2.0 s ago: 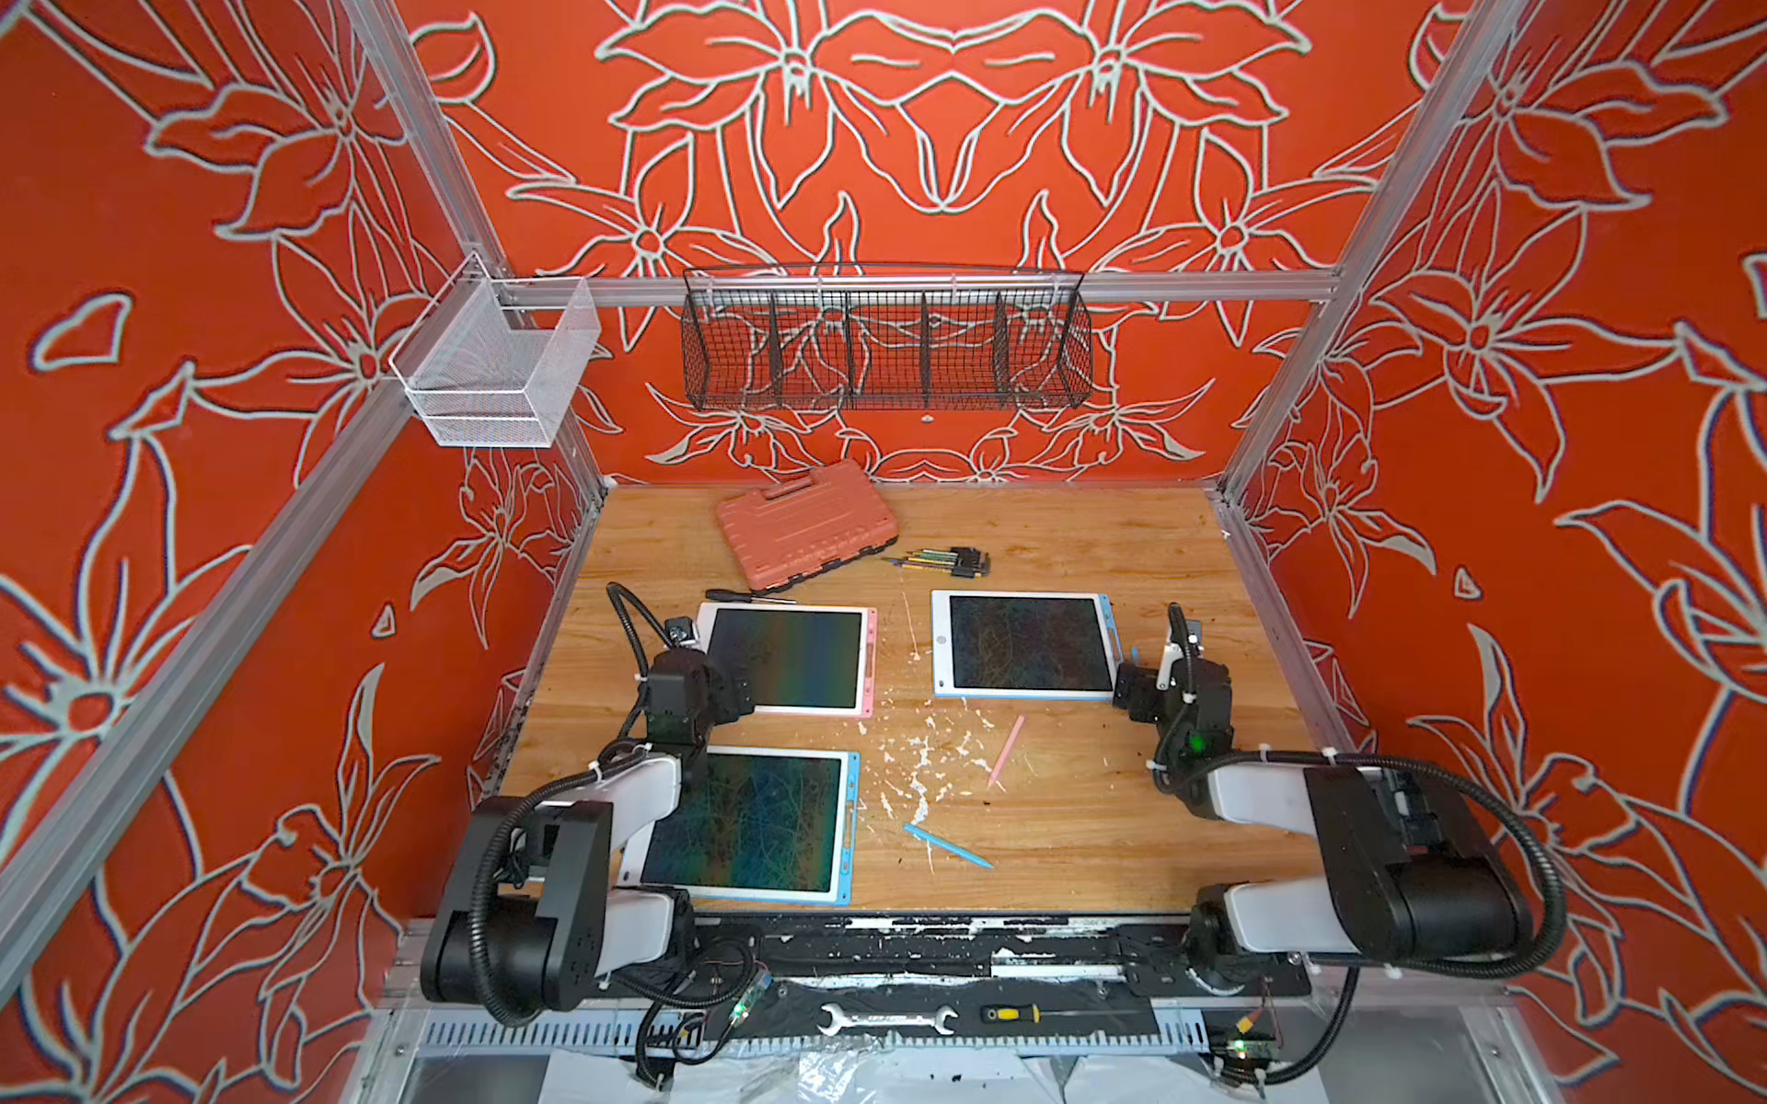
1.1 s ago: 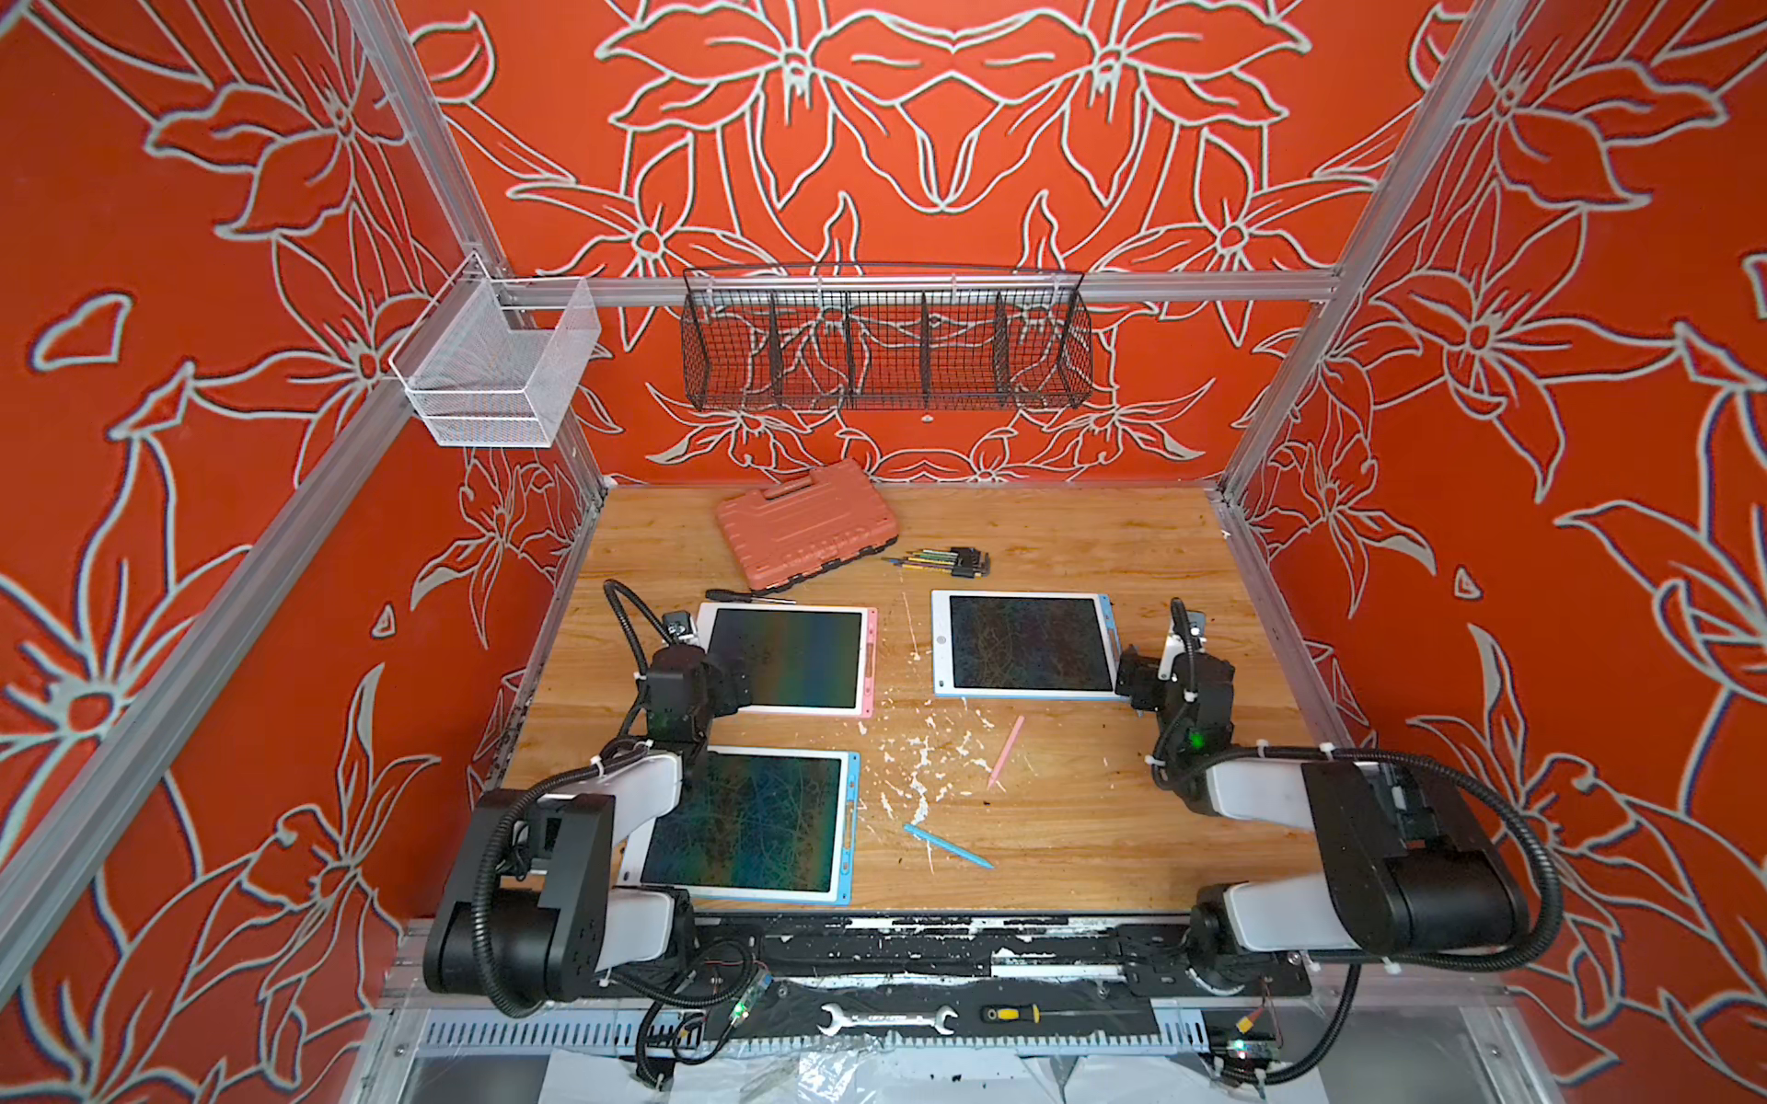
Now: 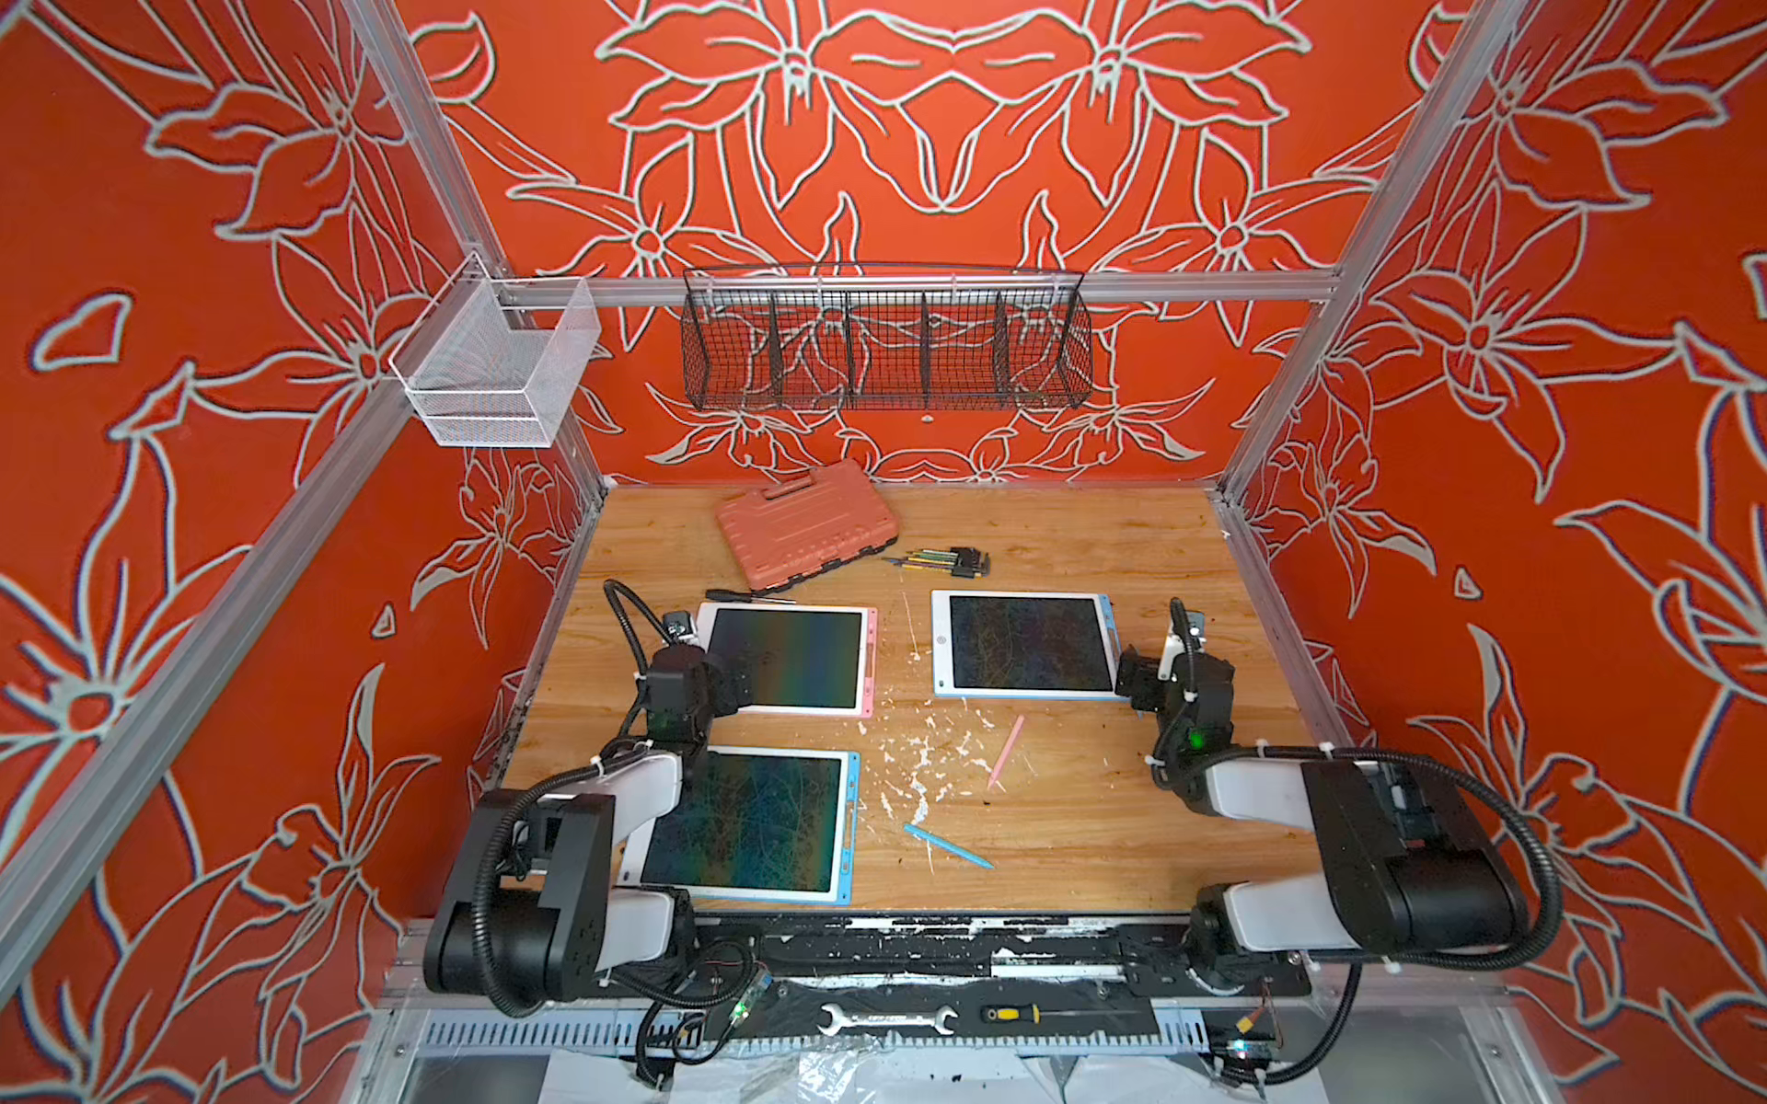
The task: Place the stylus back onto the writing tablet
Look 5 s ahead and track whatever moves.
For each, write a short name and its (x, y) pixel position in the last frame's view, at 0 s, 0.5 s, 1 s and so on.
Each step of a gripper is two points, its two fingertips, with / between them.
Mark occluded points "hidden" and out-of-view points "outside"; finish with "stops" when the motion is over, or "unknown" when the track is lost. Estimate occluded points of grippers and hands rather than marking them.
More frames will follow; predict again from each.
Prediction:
left gripper: (745, 704)/(745, 679) (745, 696)/(745, 671) (743, 682)/(743, 653) (768, 699)/(771, 671) (811, 737)/(818, 712) (845, 774)/(861, 754) (845, 807)/(884, 800) (843, 812)/(887, 809) stops
right gripper: (1121, 701)/(1121, 673) (1121, 701)/(1121, 673) (1139, 677)/(1143, 648) (1131, 682)/(1135, 652) (1105, 707)/(1109, 676) (1080, 731)/(1083, 700) (1057, 757)/(1057, 724) (1045, 766)/(1043, 733) stops

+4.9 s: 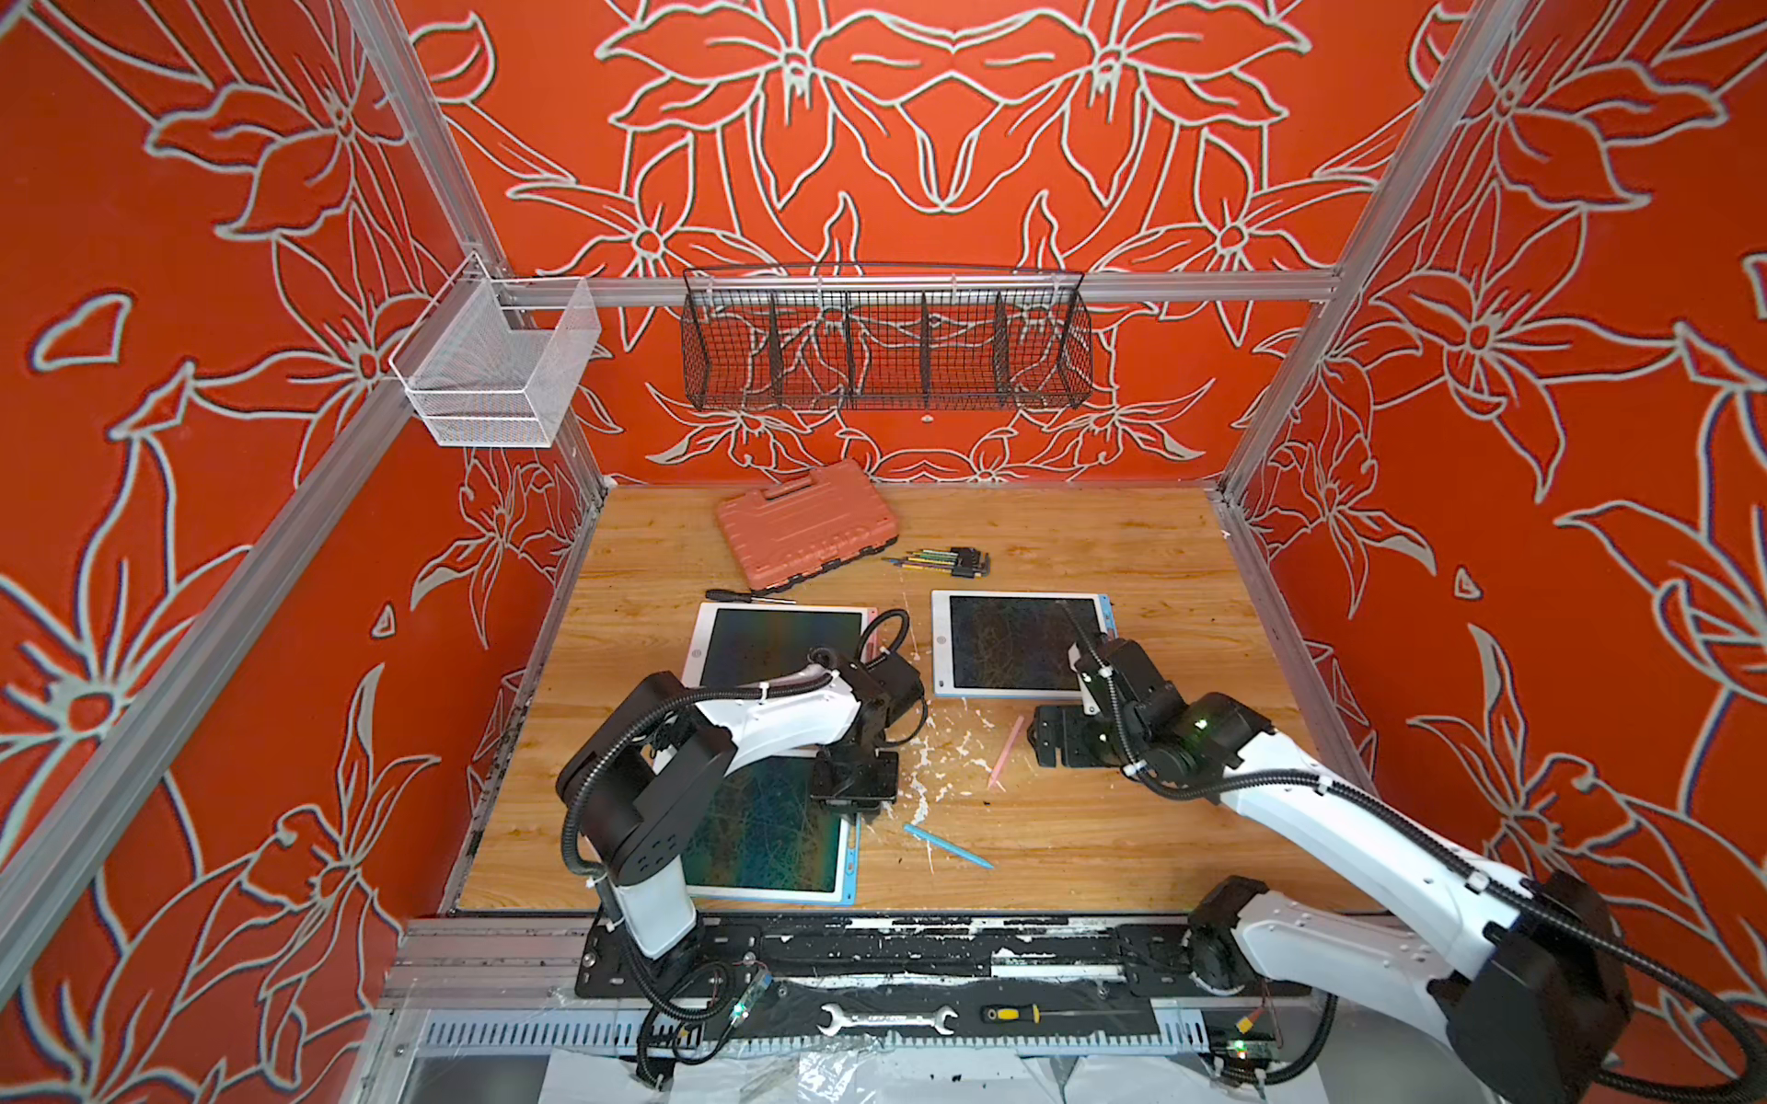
white writing tablet with blue edge: (748, 820) (772, 813) (791, 805) stops
left gripper: (848, 820)/(873, 817) (870, 802)/(891, 800) (888, 788)/(907, 785) (894, 781)/(914, 778) (883, 776)/(922, 773) (850, 773)/(896, 770) (848, 775)/(879, 761) (833, 762)/(857, 742) (827, 748)/(847, 729) (817, 754)/(836, 735) (808, 763)/(827, 741)
right gripper: (1038, 765)/(1035, 734) (1042, 765)/(1037, 732) (1045, 765)/(1039, 731) (1046, 765)/(1041, 731) (1049, 765)/(1044, 731) (1049, 770)/(1044, 737) (1029, 788)/(1021, 757) (1005, 812)/(992, 784) (977, 841)/(957, 814) (961, 858)/(941, 831) (956, 866)/(937, 838)

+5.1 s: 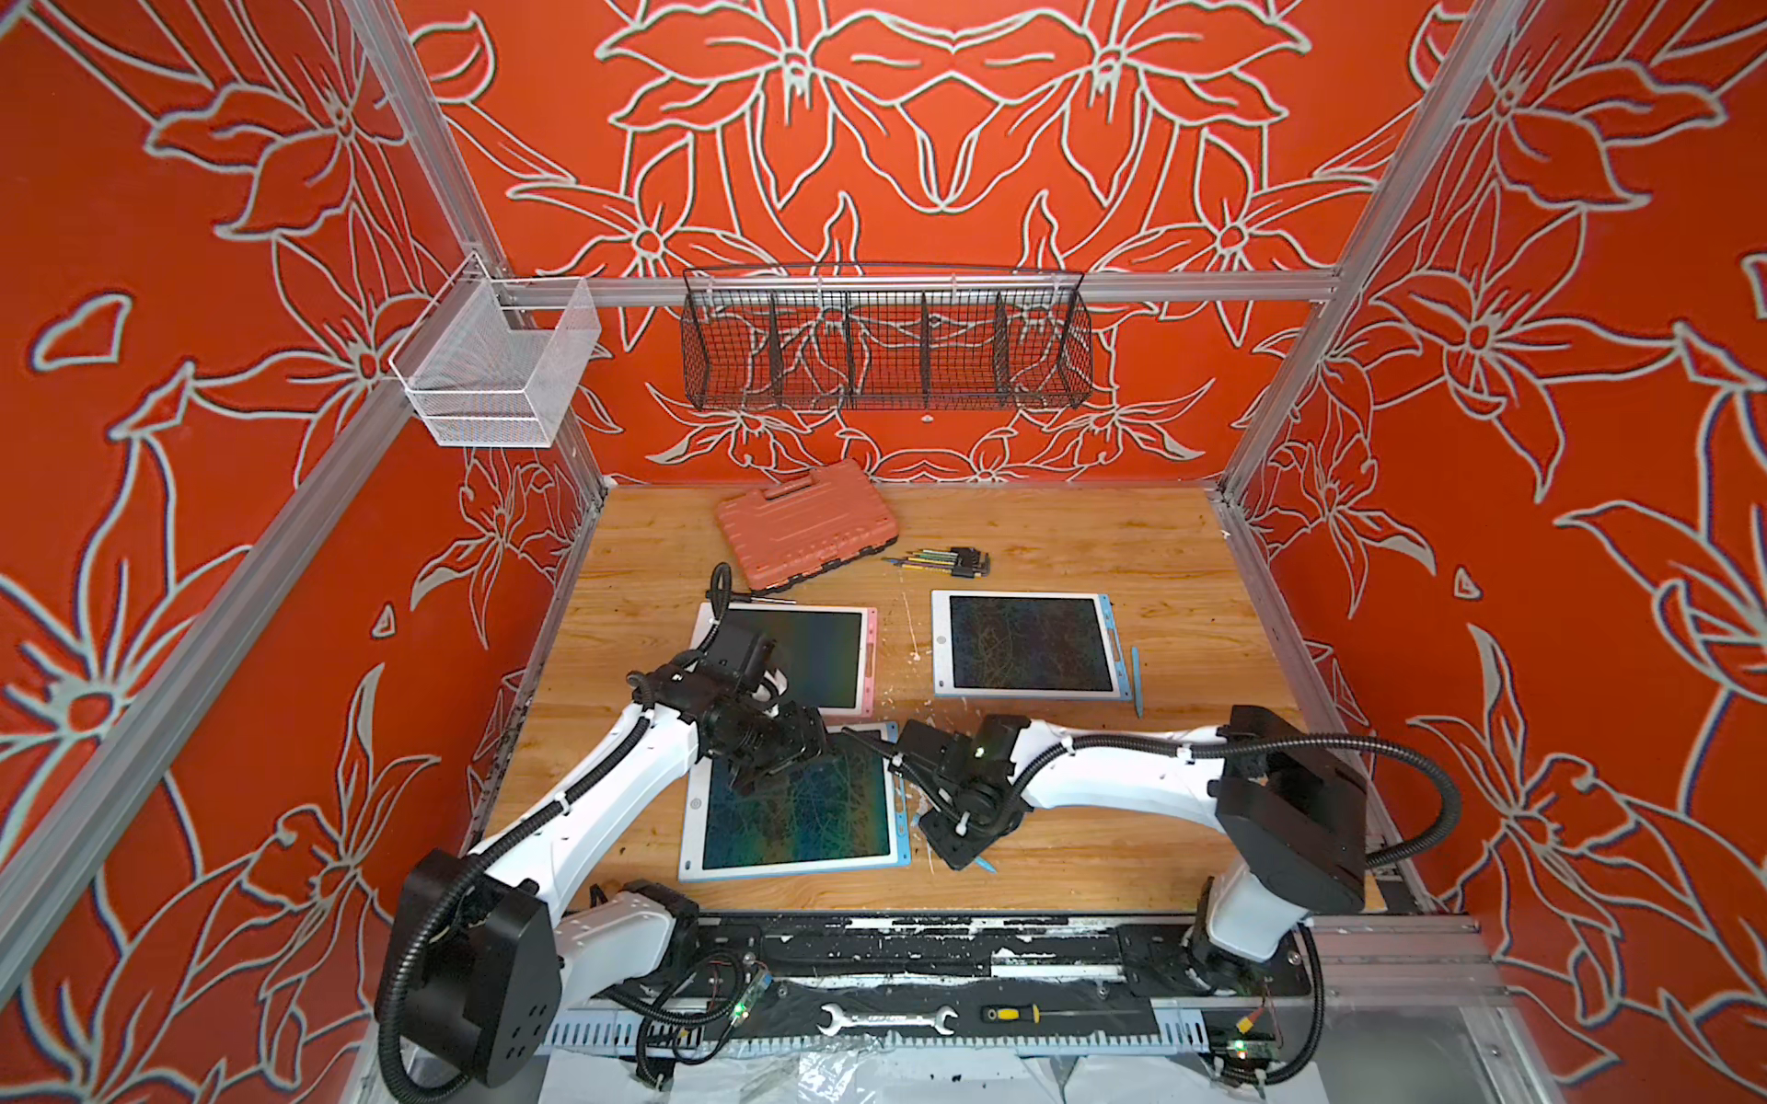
right gripper: (955, 867)/(936, 839) (947, 867)/(936, 836) (944, 863)/(942, 835) (941, 861)/(947, 834) (941, 861)/(948, 834) (942, 860)/(952, 834) (946, 856)/(961, 838) (952, 852)/(967, 843) stops

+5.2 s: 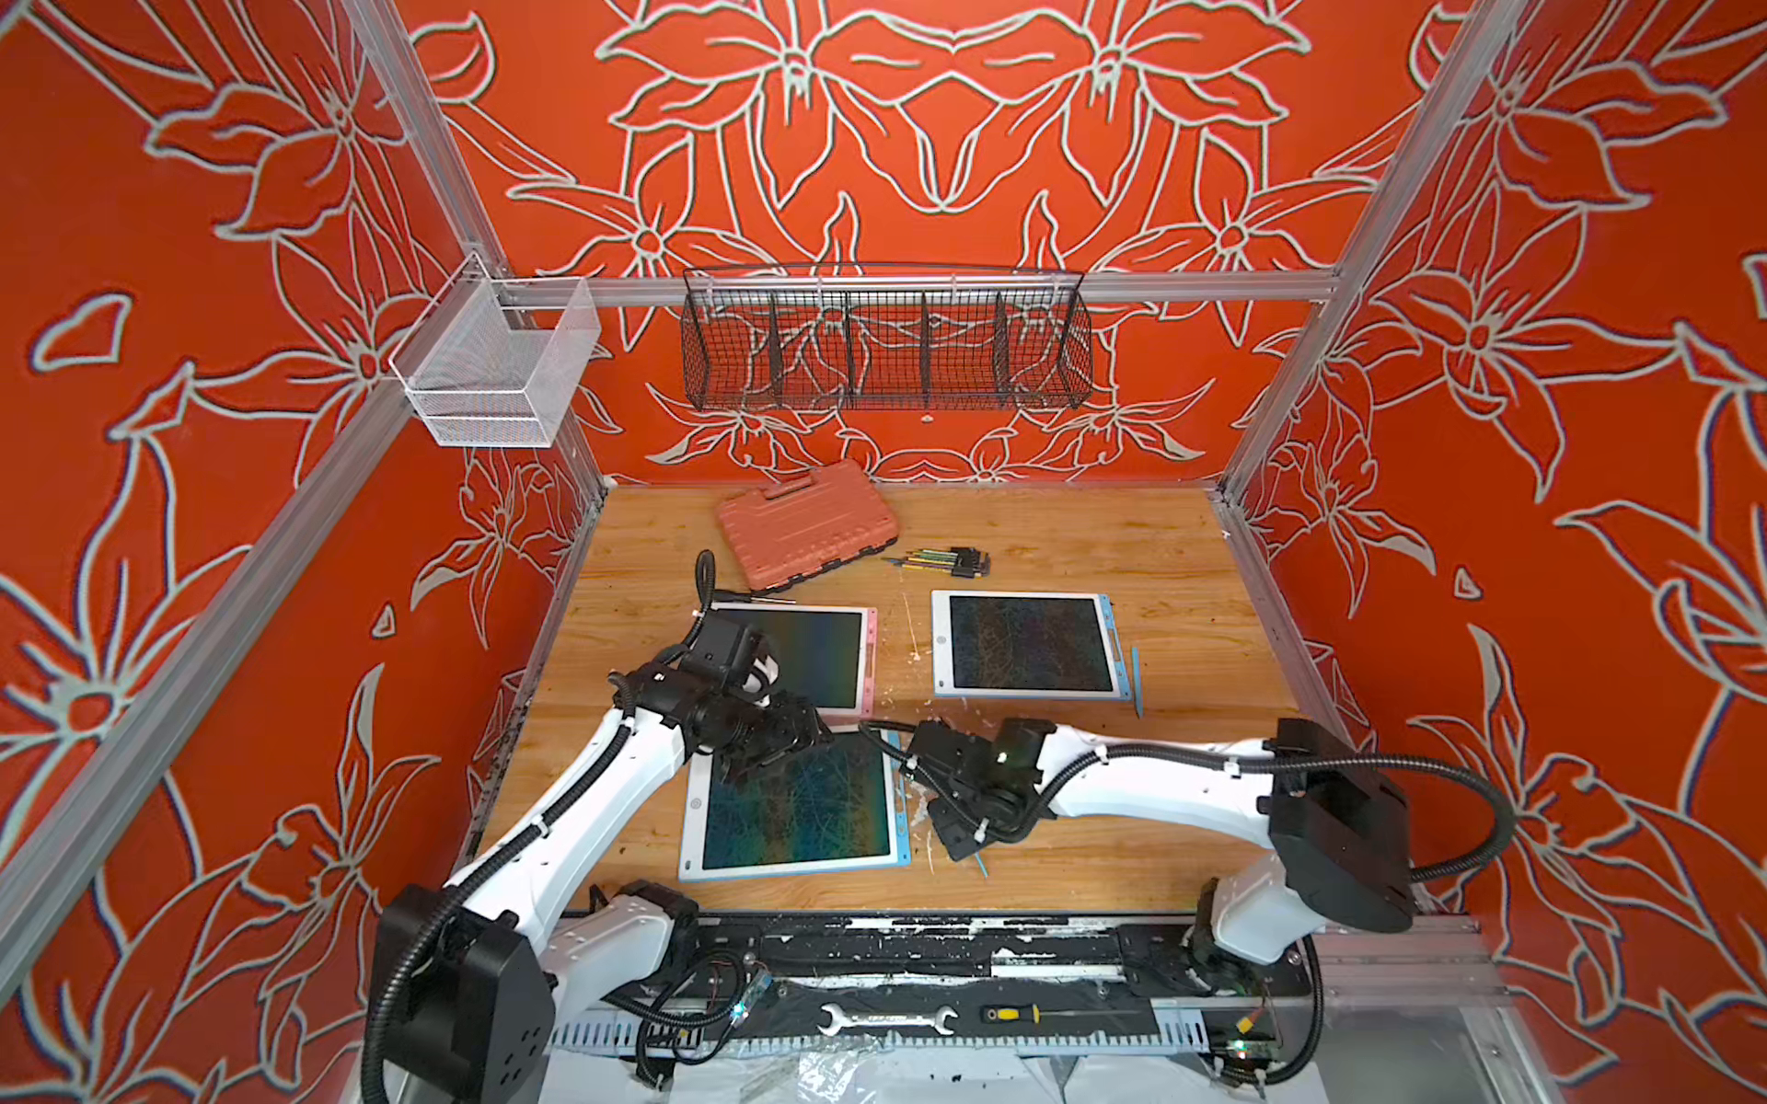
blue stylus: (972, 834) (955, 802) (922, 776) (917, 781) (911, 785) stops
right gripper: (964, 842)/(977, 836) (948, 810)/(962, 805) (917, 781)/(931, 778) (912, 786)/(926, 783) (906, 789)/(919, 787) stops

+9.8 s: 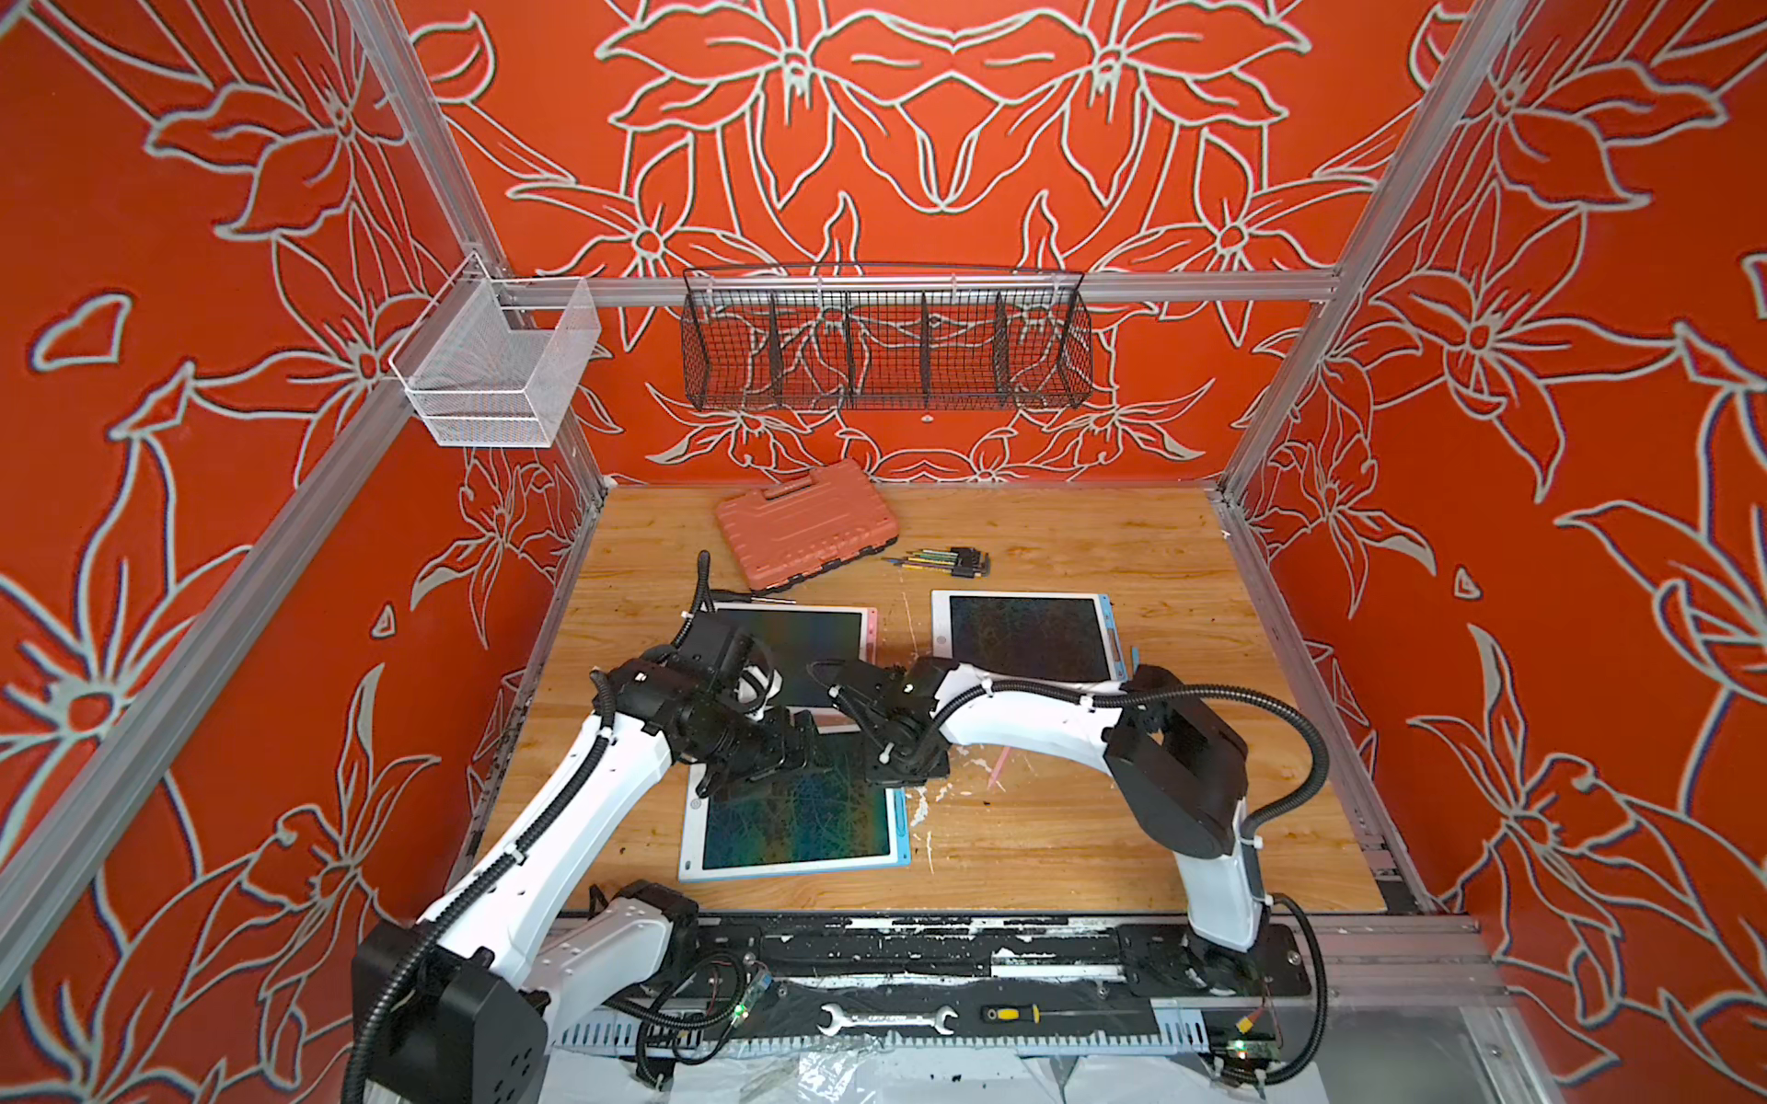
left gripper: (792, 773)/(820, 759) (790, 773)/(817, 759) (790, 773)/(817, 759) (790, 773)/(817, 759) (792, 773)/(820, 759) (826, 765)/(851, 746) (896, 761)/(934, 743) (950, 759)/(992, 744) (968, 761)/(1010, 747) (951, 775)/(995, 763) (940, 785)/(982, 772)
right gripper: (892, 787)/(906, 784) (886, 773)/(900, 770) (892, 787)/(906, 784) (892, 787)/(906, 784) (883, 762)/(897, 759) (930, 723)/(944, 720) (991, 707)/(1001, 700) (1038, 698)/(1044, 688) stops

